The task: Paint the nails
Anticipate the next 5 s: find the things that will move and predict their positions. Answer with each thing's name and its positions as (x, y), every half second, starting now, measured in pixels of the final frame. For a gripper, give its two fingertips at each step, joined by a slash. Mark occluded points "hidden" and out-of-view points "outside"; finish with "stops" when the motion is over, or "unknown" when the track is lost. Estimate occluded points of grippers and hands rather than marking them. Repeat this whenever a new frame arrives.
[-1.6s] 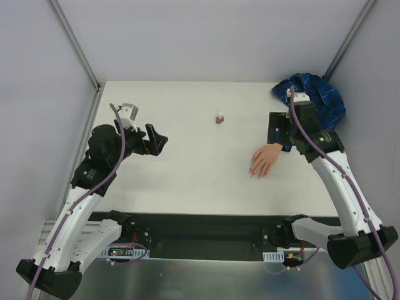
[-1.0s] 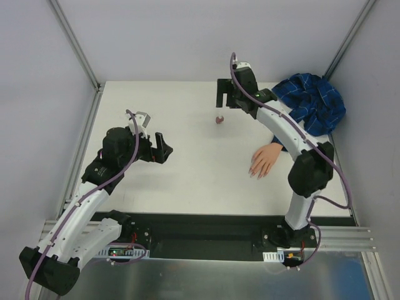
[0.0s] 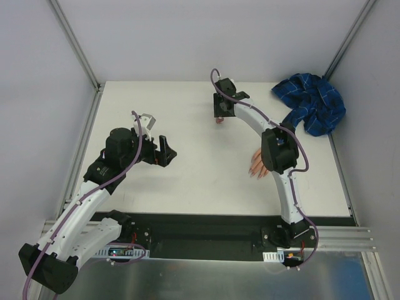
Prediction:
pink nail polish bottle: (219, 119) (221, 125) (223, 130) (225, 135) (217, 142) (210, 149) (202, 156) (199, 156) (199, 160) (200, 162) (202, 163)
white polish cap with brush: hidden hidden hidden (227, 129) (220, 137) (212, 144) (206, 151) (203, 153) (202, 157) (203, 159) (206, 160)
robot's left gripper: (158, 145)/(176, 152) (159, 146)/(176, 152) (163, 147)/(180, 154) (186, 139)/(195, 150) (201, 148)/(207, 162) (204, 150)/(208, 161) (204, 152)/(207, 160) (204, 154)/(205, 158) (205, 160)/(206, 164) (206, 163)/(207, 166) (205, 160)/(208, 169)
robot's right gripper: (219, 115)/(228, 114) (218, 112)/(223, 112) (220, 114)/(222, 114) (226, 126)/(229, 126) (214, 145)/(217, 145) (207, 146)/(210, 146) (205, 145)/(208, 146) (202, 145)/(205, 145) (200, 147)/(210, 146) (201, 154)/(206, 153) (203, 156)/(204, 156)

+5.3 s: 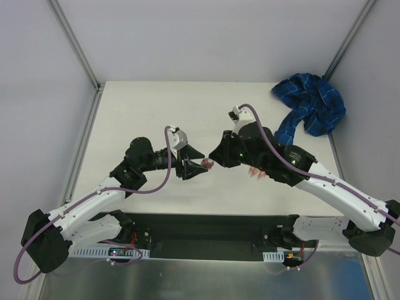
pink nail polish bottle: (207, 164) (204, 161) (204, 162) (204, 164) (203, 166) (203, 189) (199, 165) (198, 164) (202, 174) (204, 179) (201, 168)
white polish cap with brush: (211, 161) (208, 159) (208, 160) hidden hidden hidden (202, 161) hidden hidden (206, 174) hidden
robot's left gripper: (205, 156)/(208, 167) (206, 160)/(207, 164) (206, 161)/(207, 164) (204, 159)/(205, 162) (205, 164)/(206, 167) (207, 189)/(206, 192) (205, 167)/(205, 170) (202, 161)/(203, 165) (206, 170)/(206, 173) (206, 186)/(205, 189) (206, 168)/(206, 172)
robot's right gripper: (211, 155)/(212, 154) (208, 154)/(209, 154) (204, 154)/(214, 153) (199, 153)/(208, 152) (205, 157)/(206, 156) (201, 183)/(201, 182) (199, 169)/(209, 162) (196, 156)/(205, 155) (201, 163)/(203, 163) (199, 184)/(204, 173) (198, 167)/(214, 163)

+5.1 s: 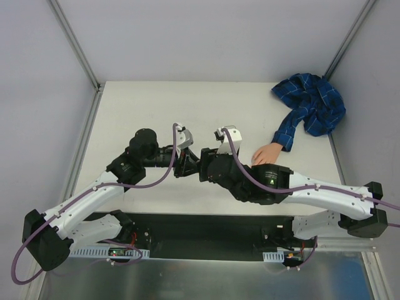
pink nail polish bottle: (199, 163) hidden (200, 166) (205, 176) (203, 170) (197, 158) (196, 159) (204, 178) (202, 174) (199, 166) (199, 167)
white polish cap with brush: hidden hidden hidden hidden (203, 166) (199, 155) hidden hidden (204, 174) hidden hidden
robot's left gripper: (204, 165)/(205, 168) (204, 164)/(205, 167) (204, 165)/(204, 168) (207, 176)/(206, 180) (206, 168)/(206, 171) (199, 157)/(201, 160) (198, 156)/(199, 159) (205, 178)/(205, 181) (206, 174)/(206, 178) (202, 162)/(202, 166) (204, 169)/(205, 172)
robot's right gripper: (198, 163)/(215, 160) (199, 155)/(213, 154) (201, 156)/(202, 156) (202, 171)/(203, 170) (206, 162)/(215, 156) (196, 145)/(208, 144) (195, 148)/(197, 147) (198, 172)/(199, 170) (196, 160)/(208, 152) (198, 156)/(208, 153) (200, 162)/(201, 161)

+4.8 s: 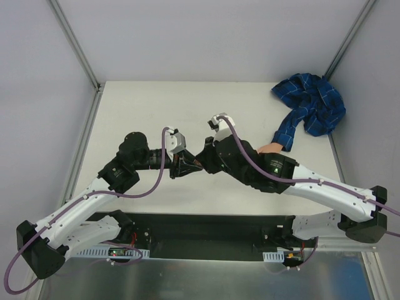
pink nail polish bottle: (198, 164) (202, 174) (202, 169) (197, 159) (198, 166) (201, 176) (199, 172) (196, 163) (203, 179) (201, 168) (194, 158)
robot's left gripper: (202, 163)/(203, 166) (205, 179)/(205, 182) (205, 171)/(205, 174) (199, 156)/(200, 160) (201, 162)/(202, 165) (204, 178)/(203, 182) (201, 163)/(202, 167) (200, 161)/(200, 165) (205, 178)/(205, 181) (204, 167)/(204, 171) (197, 156)/(198, 159)
robot's right gripper: (199, 155)/(201, 154) (200, 173)/(201, 171) (203, 161)/(214, 155) (197, 150)/(209, 149) (199, 154)/(200, 153) (200, 172)/(201, 170) (200, 157)/(214, 151) (196, 154)/(197, 153) (198, 172)/(198, 170) (199, 158)/(213, 147) (192, 150)/(205, 144)

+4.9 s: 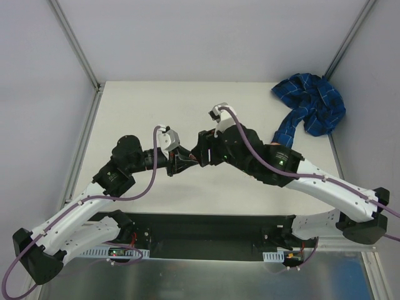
pink nail polish bottle: (194, 157) (194, 160) (199, 180) (197, 167) (193, 157) (191, 154) hidden hidden (196, 164) (199, 171) (200, 180)
robot's left gripper: (197, 156)/(198, 159) (198, 160)/(199, 163) (202, 178)/(201, 181) (201, 166)/(201, 169) (196, 153)/(197, 157) (194, 153)/(196, 156) (203, 170)/(203, 174) (202, 176)/(202, 180) (201, 165)/(202, 168) (202, 167)/(202, 171) (203, 183)/(201, 187)
robot's right gripper: (193, 150)/(207, 144) (193, 152)/(195, 151) (193, 174)/(194, 170) (192, 162)/(206, 149) (194, 147)/(207, 141) (189, 147)/(197, 143) (193, 164)/(194, 162) (188, 176)/(194, 164) (189, 154)/(203, 147) (194, 156)/(196, 155) (192, 174)/(193, 172)

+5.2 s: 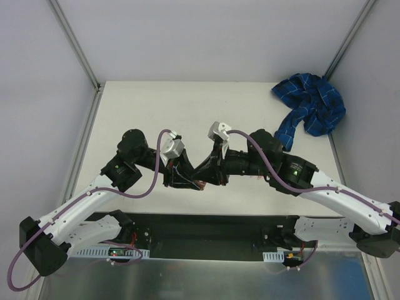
pink nail polish bottle: (200, 184) (199, 178) (198, 170) (198, 171) (201, 177) (201, 175) (198, 168) (194, 158) (193, 154) stops
robot's left gripper: (203, 183)/(202, 187) (202, 173)/(202, 177) (201, 168)/(201, 171) (201, 169)/(201, 173) (203, 177)/(202, 180) (203, 175)/(203, 179) (203, 173)/(203, 177) (197, 157)/(198, 161) (193, 153)/(195, 156) stops
robot's right gripper: (192, 174)/(193, 172) (192, 167)/(205, 155) (195, 161)/(205, 154) (197, 161)/(198, 161) (199, 162)/(201, 160) (201, 163)/(203, 161) (205, 161)/(207, 160) (241, 150)/(243, 150) (258, 165)/(260, 165) (253, 163)/(254, 163) (251, 162)/(253, 162)

